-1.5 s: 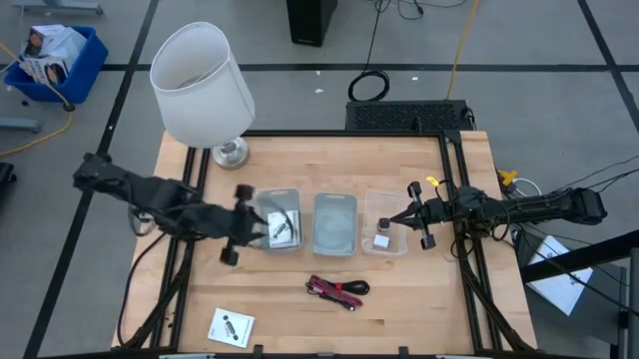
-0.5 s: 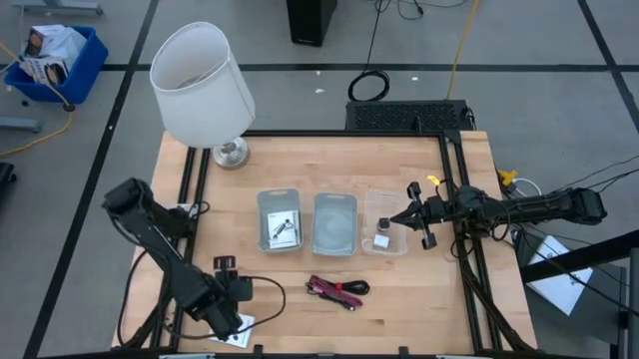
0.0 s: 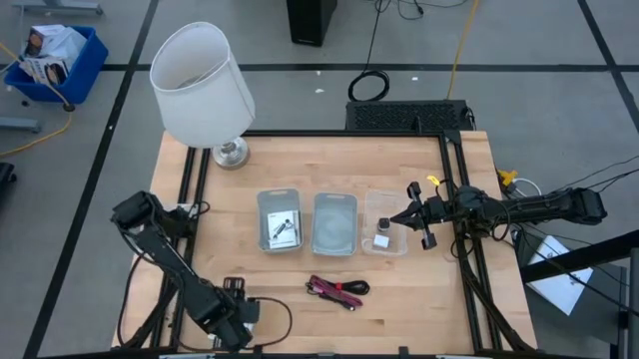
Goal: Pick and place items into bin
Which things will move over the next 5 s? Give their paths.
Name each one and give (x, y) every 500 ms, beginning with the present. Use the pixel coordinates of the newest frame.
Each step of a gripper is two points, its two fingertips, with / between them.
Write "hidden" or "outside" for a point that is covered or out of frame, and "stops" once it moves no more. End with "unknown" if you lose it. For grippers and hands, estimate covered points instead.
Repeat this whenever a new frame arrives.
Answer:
white product box: (231, 328) (231, 328) (231, 328) (256, 293) (277, 238) (281, 224) (280, 222) (280, 221) hidden hidden hidden
robot's left gripper: (239, 305)/(236, 325) (237, 310)/(234, 324) (237, 315)/(237, 316) (254, 283)/(254, 283) (278, 218)/(278, 218) (279, 204)/(279, 204) (284, 219)/(284, 219) (286, 225)/(285, 225) (291, 216)/(287, 217) (284, 255)/(283, 255) (272, 264)/(272, 264)
robot's right gripper: (391, 218)/(391, 218) (391, 218)/(391, 218) (391, 218)/(391, 218) (391, 218)/(391, 218) (391, 218)/(391, 218) (390, 219)/(390, 219) (390, 219)/(390, 219) (390, 219)/(390, 219) (390, 219)/(390, 219) (391, 218)/(391, 218) (395, 231)/(395, 231)

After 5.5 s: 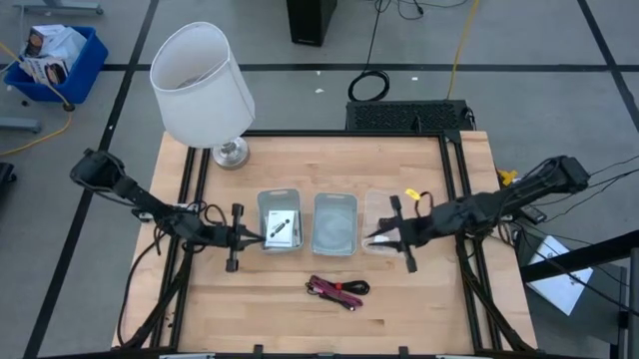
maroon cable bundle: (334, 291) (334, 291) (334, 291) (334, 291) (334, 291) (334, 292) (333, 292) (333, 276) (336, 243) (338, 220) (337, 219)
robot's left gripper: (266, 240)/(266, 240) (268, 228)/(268, 229) (267, 222)/(267, 224) (267, 222)/(267, 224) (267, 222)/(267, 224) (267, 222)/(267, 224) (267, 222)/(267, 225) (267, 222)/(267, 225) (267, 222)/(267, 225) (268, 217)/(268, 219) (268, 213)/(269, 216)
robot's right gripper: (369, 242)/(368, 237) (344, 278)/(341, 259) (327, 305)/(324, 285) (330, 309)/(328, 291) (331, 302)/(330, 284) (330, 300)/(330, 286) (329, 293)/(329, 292) (327, 289)/(327, 288) (338, 239)/(337, 238) (339, 210)/(338, 210) (339, 208)/(339, 207)

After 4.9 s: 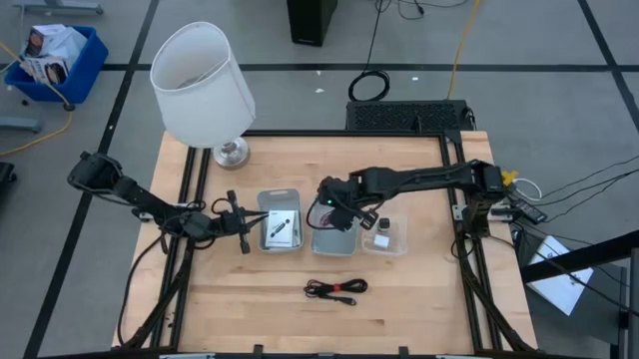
maroon cable bundle: (337, 217) (334, 225) (333, 229) stops
robot's right gripper: (339, 208)/(338, 207) (330, 222)/(330, 222) (331, 231)/(331, 230) (328, 234)/(327, 233) (330, 228)/(327, 225) (325, 227)/(323, 222) (337, 289)/(332, 276) (341, 295)/(337, 280) (340, 297)/(336, 282) (342, 295)/(339, 281) (341, 290)/(341, 288)

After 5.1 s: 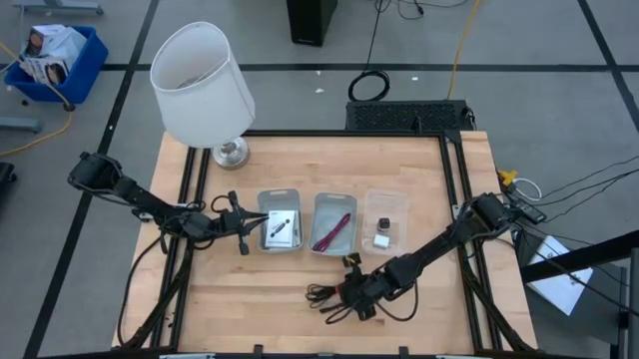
black cable with red strap: (335, 289) (335, 276) (331, 215) (329, 226) (330, 228) stops
robot's right gripper: (341, 289)/(340, 287) (342, 271)/(341, 269) (338, 208)/(337, 207) (337, 209)/(336, 208) (335, 222)/(334, 221) (336, 225)/(333, 222) (335, 213)/(330, 208) (331, 267)/(331, 266) (329, 308)/(327, 304) (335, 317)/(331, 304) (339, 311)/(335, 300)

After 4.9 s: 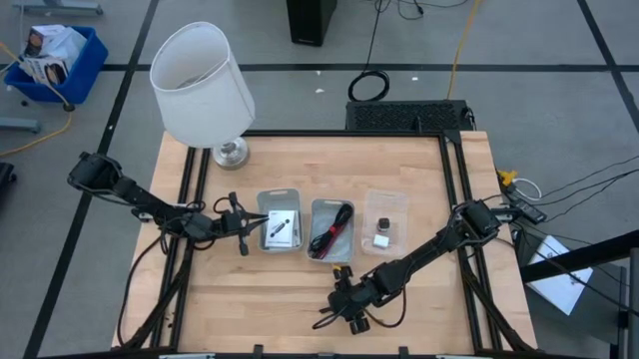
small black cable: (339, 305) (343, 307) (344, 237) (332, 213) hidden hidden (332, 224) stops
robot's left gripper: (269, 216)/(269, 219) (269, 216)/(269, 219) (269, 216)/(269, 219) (268, 216)/(269, 218) (268, 216)/(269, 218) (268, 216)/(269, 218) (268, 216)/(269, 218) (268, 216)/(269, 218) (268, 213)/(269, 215) (270, 235)/(270, 238) (269, 257)/(269, 260)
robot's right gripper: (339, 312)/(335, 300) (340, 308)/(339, 306) (332, 231)/(332, 231) (329, 215)/(328, 214) (336, 224)/(335, 224) (334, 227)/(330, 224) (331, 214)/(326, 207) (335, 226)/(334, 226) (348, 255)/(348, 255) (354, 265)/(354, 265) (345, 275)/(345, 275)

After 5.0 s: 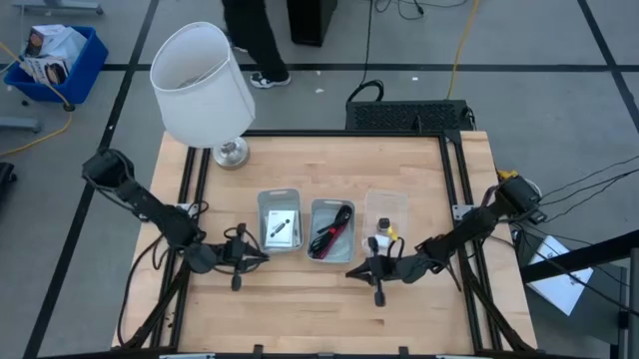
robot's left gripper: (269, 257)/(269, 260) (269, 257)/(269, 259) (268, 254)/(268, 257) (268, 253)/(268, 256) (268, 253)/(268, 256) (270, 256)/(270, 259) (262, 215)/(263, 218) (252, 208)/(252, 209) stops
robot's right gripper: (345, 275)/(345, 275) (339, 280)/(339, 280) (334, 271)/(334, 271) (335, 268)/(335, 268) (338, 259)/(338, 259) (335, 264)/(335, 264) (356, 220)/(356, 220) (376, 210)/(376, 210) (382, 210)/(382, 210) (382, 209)/(382, 209) (390, 208)/(390, 208)

